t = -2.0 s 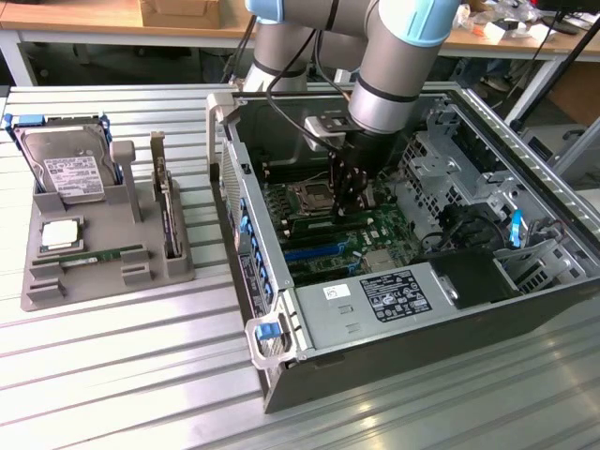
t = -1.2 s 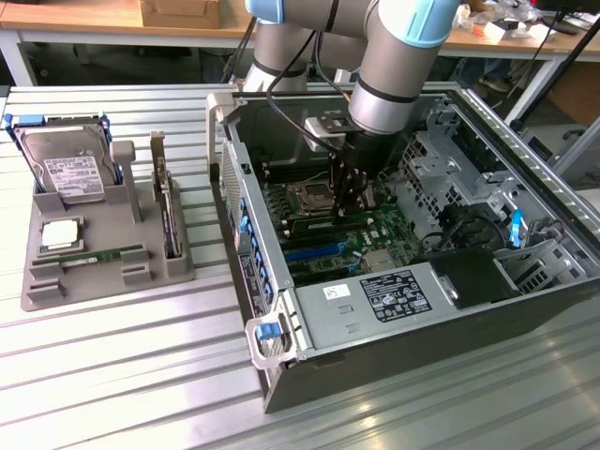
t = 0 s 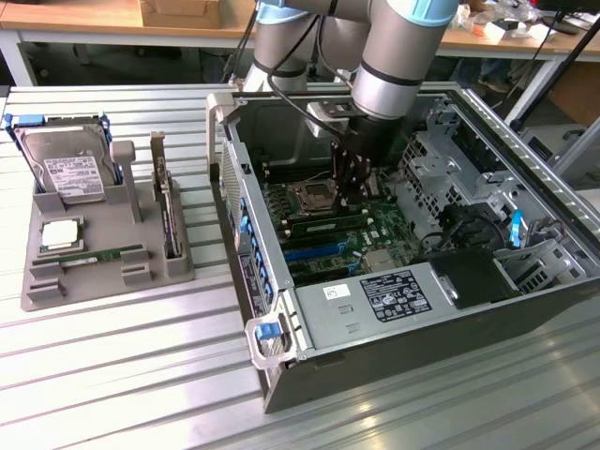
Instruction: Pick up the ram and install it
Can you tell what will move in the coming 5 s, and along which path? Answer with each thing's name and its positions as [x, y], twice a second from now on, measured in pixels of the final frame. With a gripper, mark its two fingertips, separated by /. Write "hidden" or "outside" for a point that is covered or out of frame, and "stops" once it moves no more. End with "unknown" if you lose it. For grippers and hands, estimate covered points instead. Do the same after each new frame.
gripper: [339, 210]/[340, 212] [360, 209]/[361, 209] [379, 206]/[379, 206] [392, 196]/[392, 196] [400, 182]/[400, 182] [400, 181]/[400, 182] [392, 187]/[392, 187] [380, 195]/[380, 196] [371, 205]/[371, 205] [368, 211]/[368, 211] [367, 213]/[367, 213]

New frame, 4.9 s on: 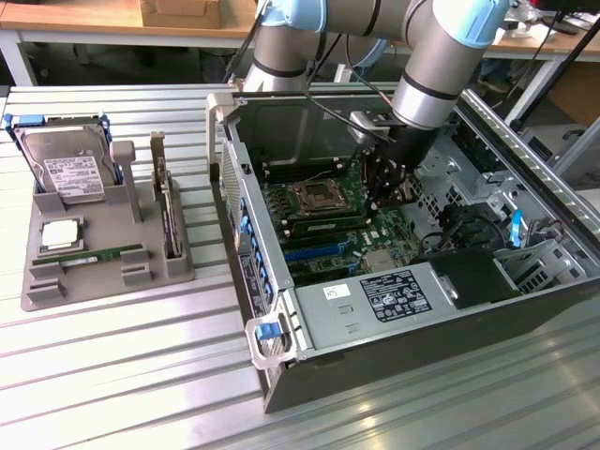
gripper: [366, 215]/[366, 215] [363, 207]/[364, 207] [342, 210]/[342, 210] [310, 216]/[310, 217] [302, 221]/[302, 221] [302, 224]/[302, 224] [322, 220]/[322, 220] [349, 216]/[349, 217] [364, 214]/[364, 214] [378, 211]/[379, 212] [390, 207]/[390, 207]

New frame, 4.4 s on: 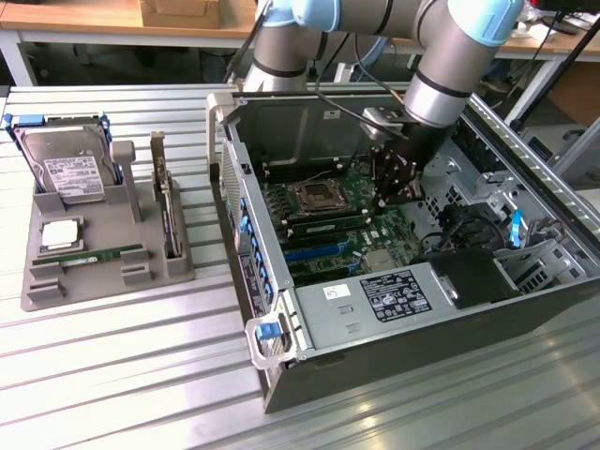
gripper: [375, 212]/[375, 212] [388, 208]/[388, 209] [394, 203]/[394, 203] [399, 195]/[400, 195] [405, 195]/[405, 195] [408, 195]/[408, 195] [406, 188]/[406, 188] [407, 182]/[408, 182] stops

